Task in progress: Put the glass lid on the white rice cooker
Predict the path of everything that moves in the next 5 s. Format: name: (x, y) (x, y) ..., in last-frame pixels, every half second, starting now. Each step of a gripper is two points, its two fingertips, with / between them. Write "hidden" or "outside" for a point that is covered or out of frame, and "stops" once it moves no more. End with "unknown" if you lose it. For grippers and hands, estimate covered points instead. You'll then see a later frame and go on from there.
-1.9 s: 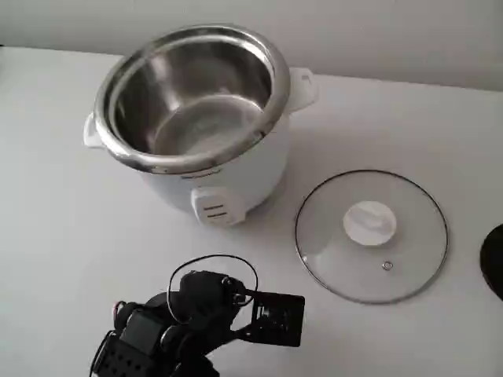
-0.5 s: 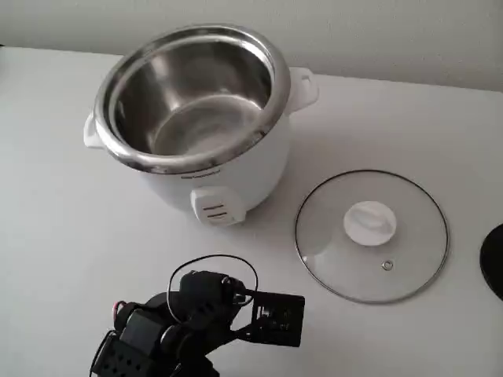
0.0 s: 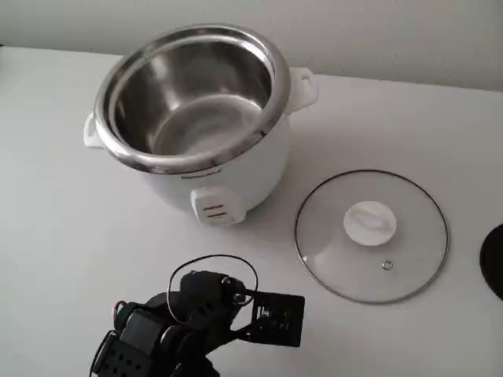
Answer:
glass lid with white knob: (372, 235) (372, 235) (372, 235) (372, 235) (372, 235) (373, 235) (374, 241) (385, 209) (370, 177) (292, 119) (169, 79)
gripper: (243, 295)/(243, 295) (243, 295)/(243, 295) (293, 265)/(296, 249) (322, 234)/(325, 206) (369, 213)/(376, 186) (391, 206)/(392, 203) (382, 209)/(382, 209) (406, 163)/(406, 163) (386, 108)/(386, 108) (272, 37)/(272, 37) (151, 10)/(151, 10)

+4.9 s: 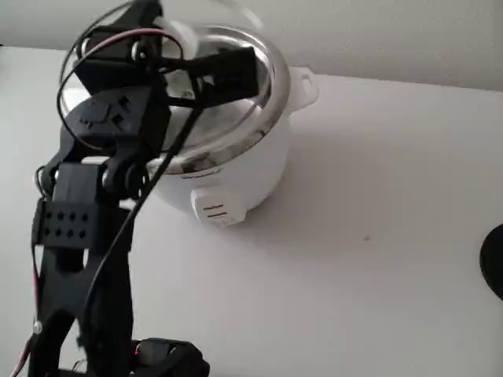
glass lid with white knob: (168, 74) (172, 95) (177, 93) (184, 89) (190, 90) stops
gripper: outside (161, 32)/(161, 32) (167, 27)/(167, 27) (176, 24)/(176, 24) (178, 34)/(172, 16) (177, 74)/(166, 45) (175, 110)/(173, 105) (224, 202)/(224, 202) (247, 282)/(247, 282) (249, 299)/(249, 299) (249, 299)/(249, 299)

